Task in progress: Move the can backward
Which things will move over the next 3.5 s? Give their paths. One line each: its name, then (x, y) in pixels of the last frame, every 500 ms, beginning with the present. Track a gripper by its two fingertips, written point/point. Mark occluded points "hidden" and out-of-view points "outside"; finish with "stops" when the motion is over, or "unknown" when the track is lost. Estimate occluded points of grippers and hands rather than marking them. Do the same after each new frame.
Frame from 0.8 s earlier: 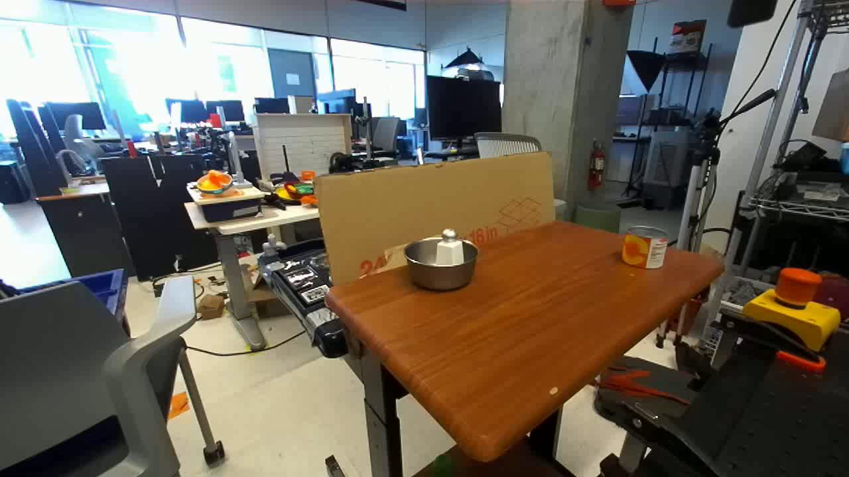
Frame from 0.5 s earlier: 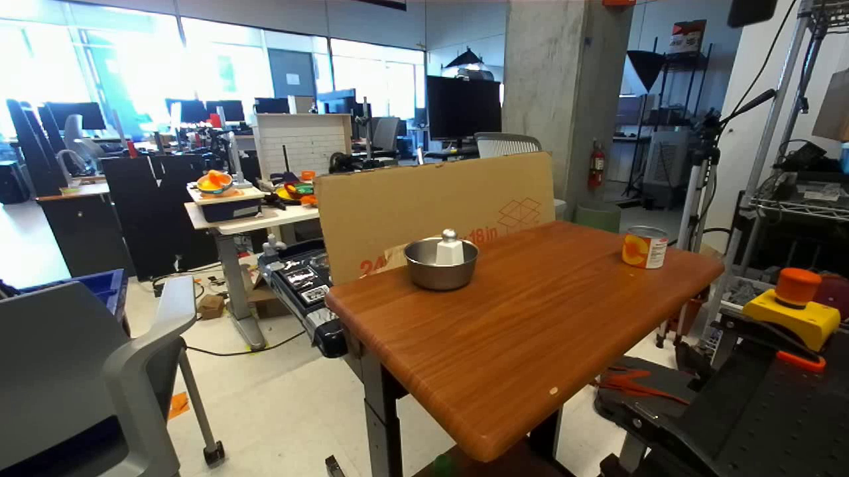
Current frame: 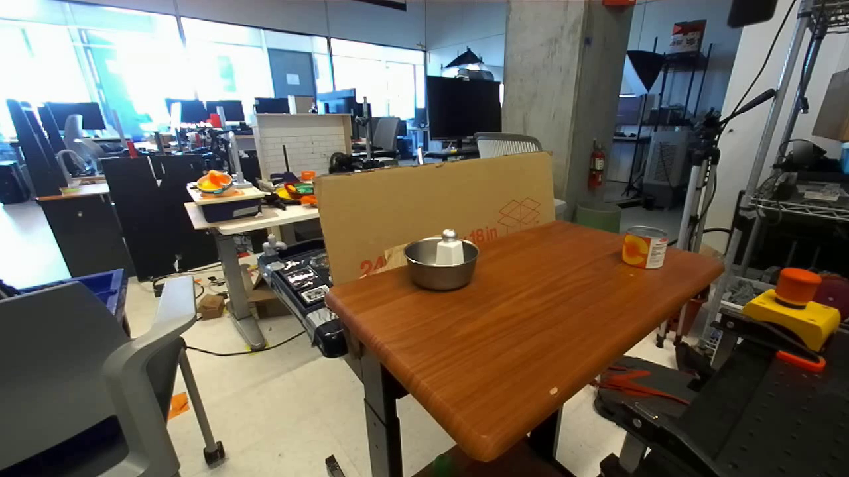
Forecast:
orange-labelled tin can: (645, 246) (645, 246) (645, 246) (645, 246) (645, 246) (634, 245) (617, 242) (608, 241)
gripper: (749, 21)/outside (754, 98)/(687, 90) (773, 175)/(724, 184) (759, 233)/(720, 249) (738, 251)/(710, 273) (693, 254)/(672, 274) (636, 226)/(609, 242) (597, 200)/(564, 211)

